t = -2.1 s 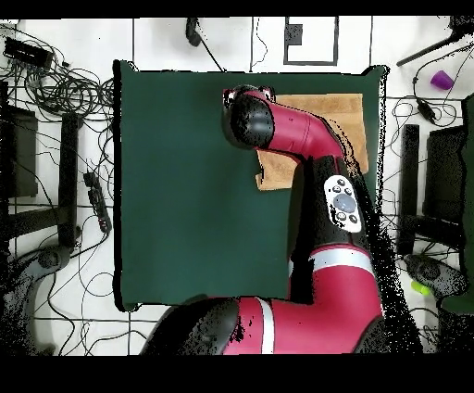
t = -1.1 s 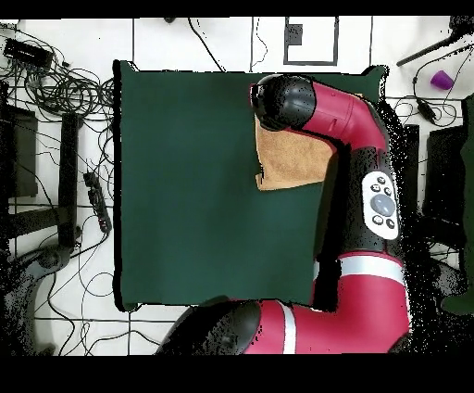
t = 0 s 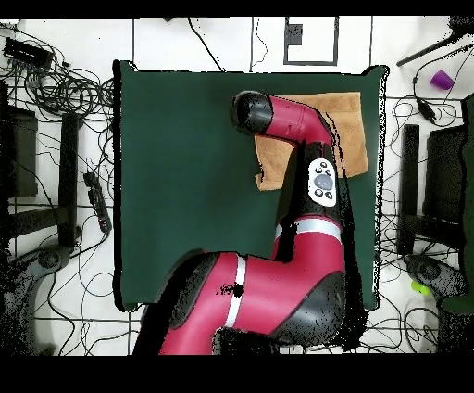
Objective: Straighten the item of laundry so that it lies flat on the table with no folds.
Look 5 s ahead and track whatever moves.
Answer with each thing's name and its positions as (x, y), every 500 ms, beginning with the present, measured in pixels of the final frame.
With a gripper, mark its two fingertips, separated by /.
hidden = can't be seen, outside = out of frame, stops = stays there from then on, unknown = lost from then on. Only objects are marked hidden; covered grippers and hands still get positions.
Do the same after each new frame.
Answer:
gripper: (246, 102)/(260, 102) (249, 100)/(264, 99) (258, 102)/(273, 102) (255, 110)/(269, 110) (253, 109)/(267, 109) (253, 108)/(267, 109) (249, 108)/(263, 109) (250, 107)/(261, 107) (256, 105)/(256, 105) stops

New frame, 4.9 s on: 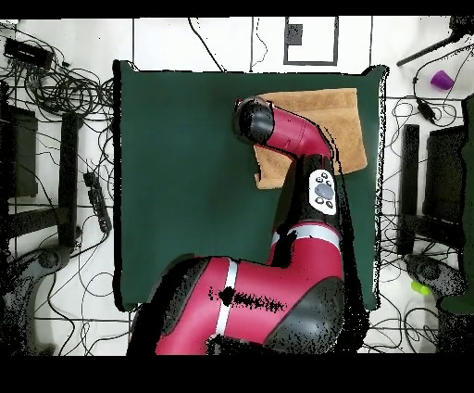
orange towel: (307, 135) (307, 135) (307, 135) (307, 134) (305, 131) (297, 122) (286, 112) stops
gripper: (256, 105)/(256, 105) (256, 105)/(256, 105) (256, 105)/(256, 105) (256, 105)/(256, 105) (253, 100)/(253, 100) (242, 90)/(242, 90) (233, 61)/(233, 61) (232, 73)/(232, 73) (231, 76)/(231, 76) (231, 74)/(231, 74) (220, 71)/(234, 74)

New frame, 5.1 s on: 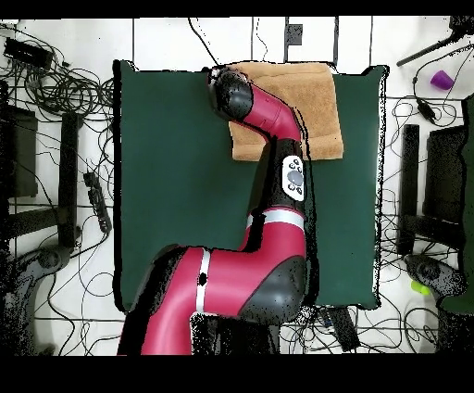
gripper: (220, 70)/(234, 73) (221, 66)/(235, 69) (222, 64)/(235, 67) (223, 63)/(237, 66) (238, 53)/(252, 58) (257, 31)/(271, 38) (253, 23)/(268, 31) (247, 59)/(262, 65) (263, 101)/(277, 106) (275, 112)/(288, 117) (272, 111)/(286, 114)

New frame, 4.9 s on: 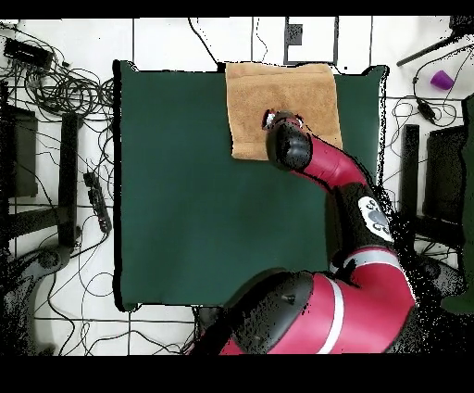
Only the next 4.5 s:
gripper: (275, 111)/(288, 114) (259, 109)/(273, 111) (256, 112)/(270, 113) (248, 119)/(262, 118) (244, 124)/(258, 124) (242, 132)/(256, 132) (239, 146)/(253, 146) (242, 152)/(256, 152) (247, 165)/(261, 166) (239, 177)/(252, 179)

